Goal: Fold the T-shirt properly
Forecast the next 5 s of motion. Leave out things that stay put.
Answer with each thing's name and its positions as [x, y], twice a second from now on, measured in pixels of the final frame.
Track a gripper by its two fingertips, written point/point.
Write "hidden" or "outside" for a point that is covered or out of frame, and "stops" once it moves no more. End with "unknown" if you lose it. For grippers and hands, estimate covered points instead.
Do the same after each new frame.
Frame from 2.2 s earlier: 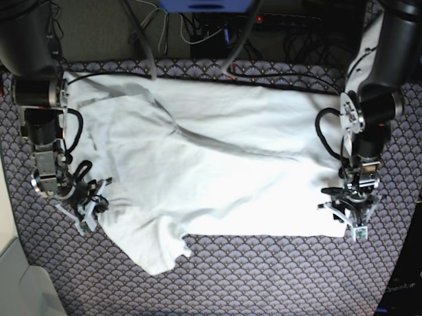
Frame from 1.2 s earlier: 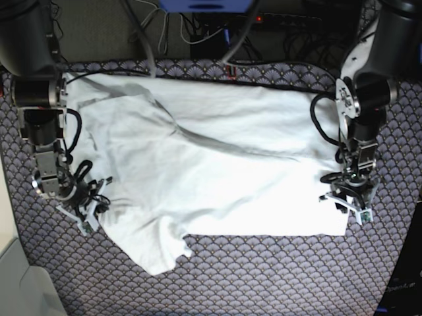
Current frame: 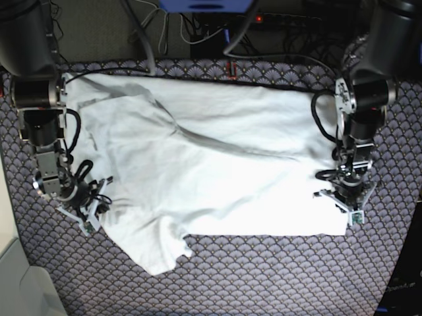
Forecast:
white T-shirt: [201, 164] [201, 164] [201, 164] [201, 164] [201, 164] [201, 163] [201, 163] [202, 161] [201, 156] [200, 150] [201, 136]
robot's left gripper: [340, 204]/[338, 204] [338, 203]/[338, 203] [342, 218]/[332, 220] [343, 204]/[330, 207] [347, 201]/[334, 205] [346, 200]/[344, 201] [341, 210]/[339, 210] [346, 214]/[344, 215] [349, 213]/[347, 213] [350, 197]/[349, 198] [363, 187]/[361, 188]
robot's right gripper: [108, 202]/[106, 203] [109, 202]/[107, 203] [108, 202]/[106, 203] [109, 202]/[107, 203] [109, 202]/[107, 203] [109, 202]/[107, 203] [109, 202]/[107, 203] [106, 194]/[104, 196] [106, 201]/[104, 202] [92, 177]/[90, 178] [89, 147]/[87, 148]

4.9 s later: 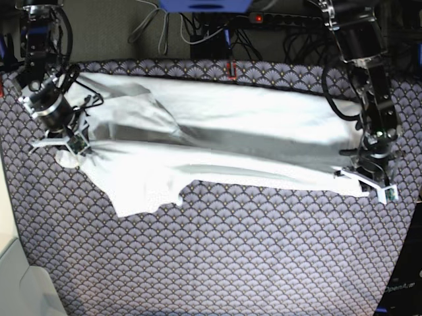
white T-shirt: [200, 138] [201, 132] [201, 126] [200, 123] stops
robot's left gripper: [363, 190]/[362, 190] [369, 179]/[367, 180] [368, 160]/[366, 160] [367, 142]/[365, 142] [371, 129]/[358, 132] [372, 129]/[358, 133] [372, 129]/[357, 132] [371, 128]/[357, 132] [369, 124]/[354, 128] stops
robot's right gripper: [88, 152]/[86, 154] [91, 126]/[89, 128] [91, 111]/[89, 113] [93, 93]/[91, 95] [92, 100]/[90, 102] [83, 94]/[70, 105] [86, 137]/[71, 150] [132, 181]/[121, 196] [136, 172]/[126, 183] [137, 171]/[126, 182] [126, 174]/[126, 175]

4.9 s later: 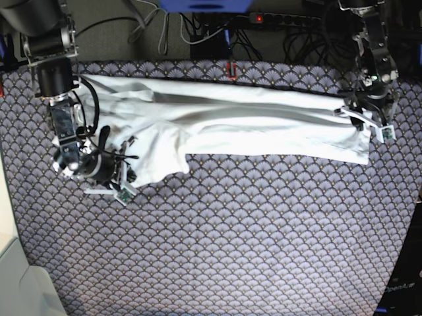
robot's right gripper: [133, 175]/[132, 176] [116, 186]/[115, 187] [118, 190]/[105, 202] [125, 176]/[112, 188] [130, 171]/[122, 181] [130, 175]/[129, 177] [106, 182]/[105, 184] [81, 149]/[80, 151] [80, 127]/[79, 129] [90, 112]/[88, 113] [93, 108]/[86, 114]

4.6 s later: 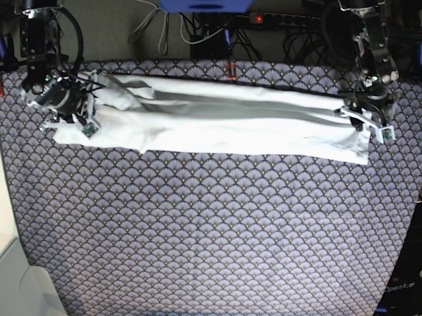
robot's left gripper: [369, 125]/[354, 128] [372, 124]/[354, 128] [374, 124]/[352, 129] [373, 124]/[352, 129] [373, 124]/[352, 129] [373, 124]/[352, 129] [373, 124]/[352, 129] [372, 133]/[350, 138] [368, 129]/[347, 135] [365, 129]/[345, 135] [350, 133]/[345, 135]
robot's right gripper: [92, 112]/[91, 113] [91, 108]/[82, 116] [62, 127]/[52, 136] [79, 109]/[76, 111] [101, 105]/[100, 106] [113, 94]/[112, 95] [113, 91]/[112, 92] [106, 96]/[105, 97] [105, 96]/[104, 97] [102, 98]/[101, 99] [102, 98]/[101, 99]

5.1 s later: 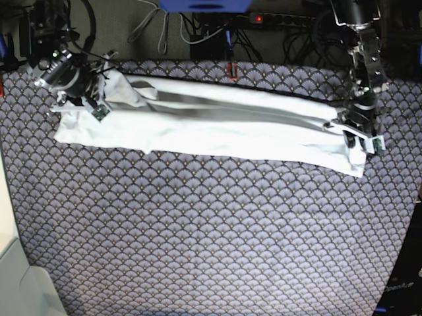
white T-shirt: [204, 120] [200, 121] [196, 122] [184, 122] [168, 118] [162, 116] stops
robot's left gripper: [349, 134]/[344, 135] [318, 153]/[312, 153] [339, 165]/[332, 164] [273, 175]/[267, 171] [203, 135]/[196, 131] [183, 133]/[177, 129] [191, 138]/[185, 136] [177, 135]/[168, 133] [158, 132]/[144, 127] [169, 141]/[155, 135] [167, 112]/[164, 111]
robot's right gripper: [102, 98]/[101, 99] [102, 98]/[101, 99] [100, 100]/[99, 100] [100, 100]/[99, 101] [99, 103]/[99, 104] [99, 103]/[99, 104] [100, 103]/[99, 104] [100, 103]/[99, 103] [100, 103]/[99, 104] [100, 107]/[99, 108] [100, 107]/[99, 108]

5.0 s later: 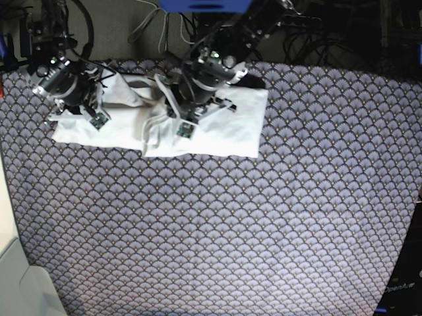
robot's left gripper: [170, 113]/[167, 112] [156, 121]/[153, 119] [159, 127]/[156, 125] [165, 131]/[162, 129] [230, 151]/[227, 151] [234, 139]/[232, 139] [231, 142]/[229, 142] [230, 158]/[228, 158] [237, 154]/[235, 154] [247, 151]/[245, 151] [246, 151]/[244, 151]
robot's right gripper: [100, 107]/[99, 108] [100, 107]/[99, 108] [101, 106]/[100, 107] [101, 106]/[100, 107] [100, 107]/[99, 108] [97, 114]/[96, 115] [53, 128]/[43, 134] [80, 115]/[61, 127] [73, 119]/[52, 124] [82, 114]/[63, 117] [79, 112]/[61, 113]

